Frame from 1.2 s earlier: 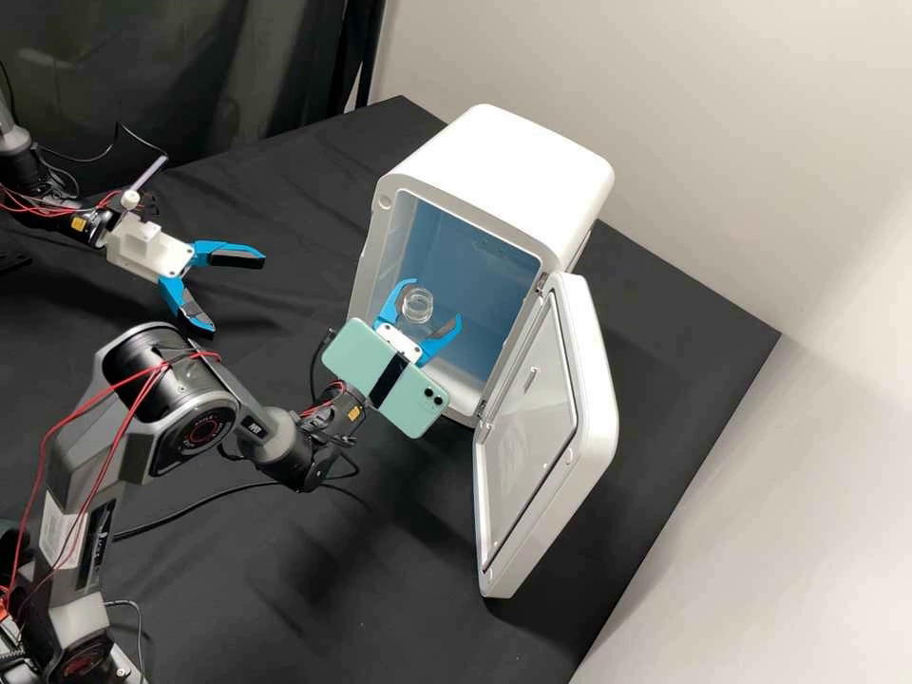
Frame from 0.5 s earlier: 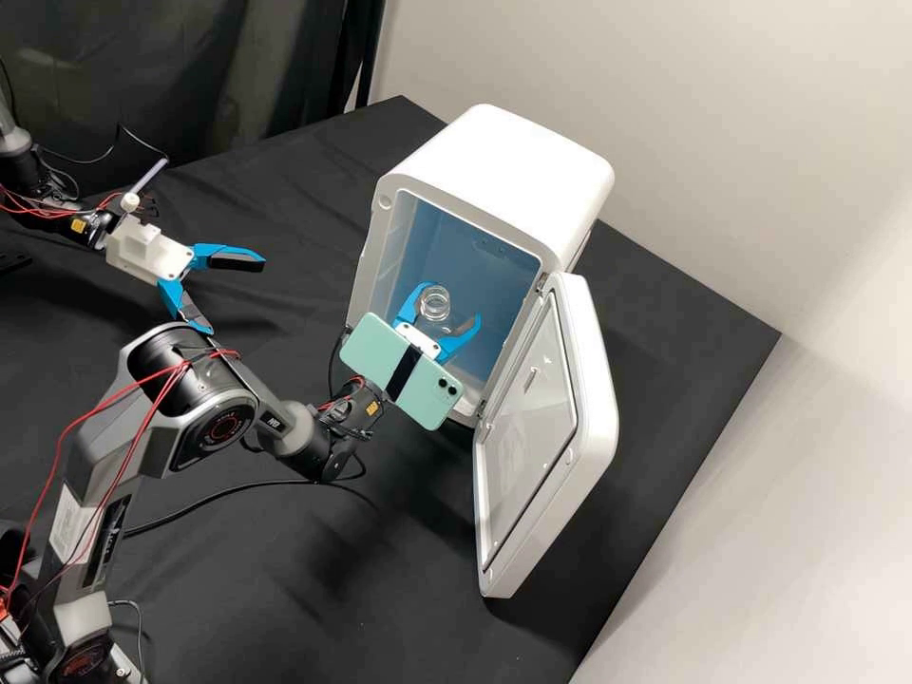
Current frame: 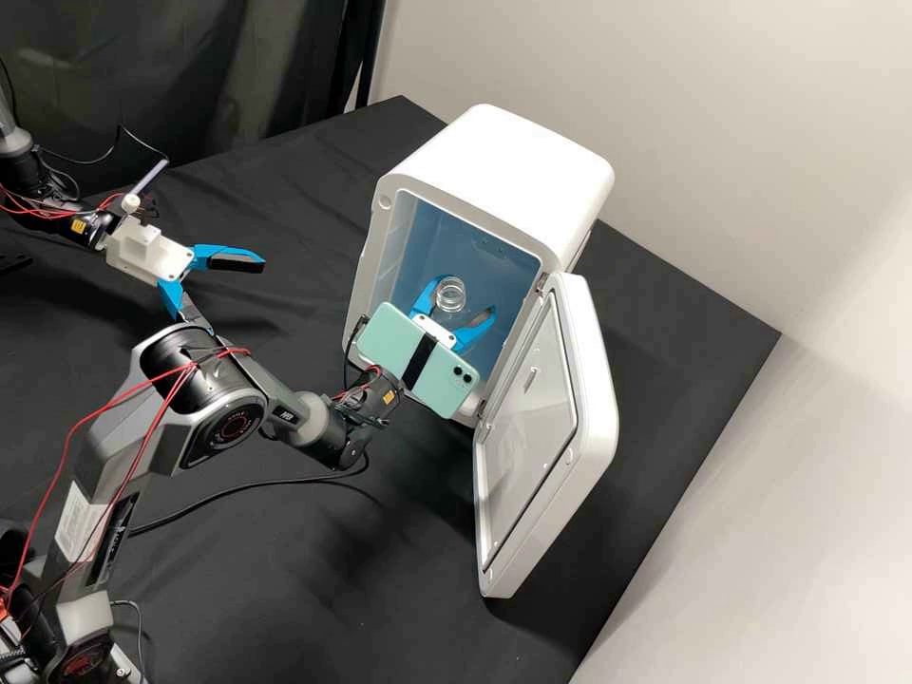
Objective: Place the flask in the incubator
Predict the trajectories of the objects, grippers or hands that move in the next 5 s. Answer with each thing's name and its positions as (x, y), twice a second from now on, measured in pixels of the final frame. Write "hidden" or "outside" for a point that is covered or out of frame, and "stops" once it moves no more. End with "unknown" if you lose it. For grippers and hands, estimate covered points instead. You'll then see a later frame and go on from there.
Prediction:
clear glass flask: (446, 315) (464, 306) (448, 300) (449, 306) (442, 311) stops
robot's right gripper: (473, 328) (479, 316) (475, 323) (461, 332) (452, 329) (448, 340) (449, 348) (441, 339) (426, 340) (411, 356) (408, 404)

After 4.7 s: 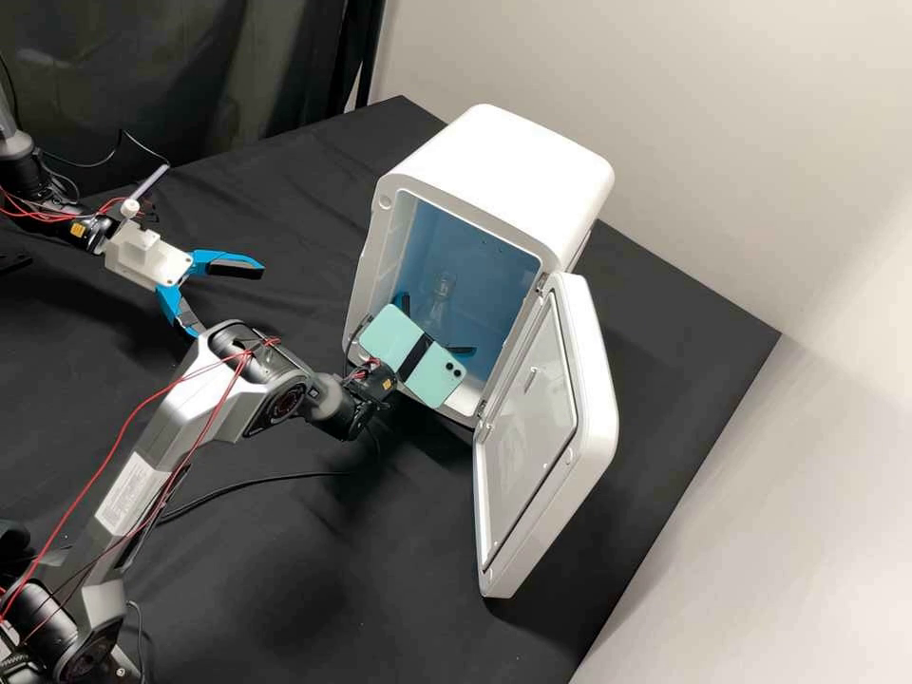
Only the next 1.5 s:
robot's right gripper: (444, 350) (434, 342) (416, 343) (405, 382)

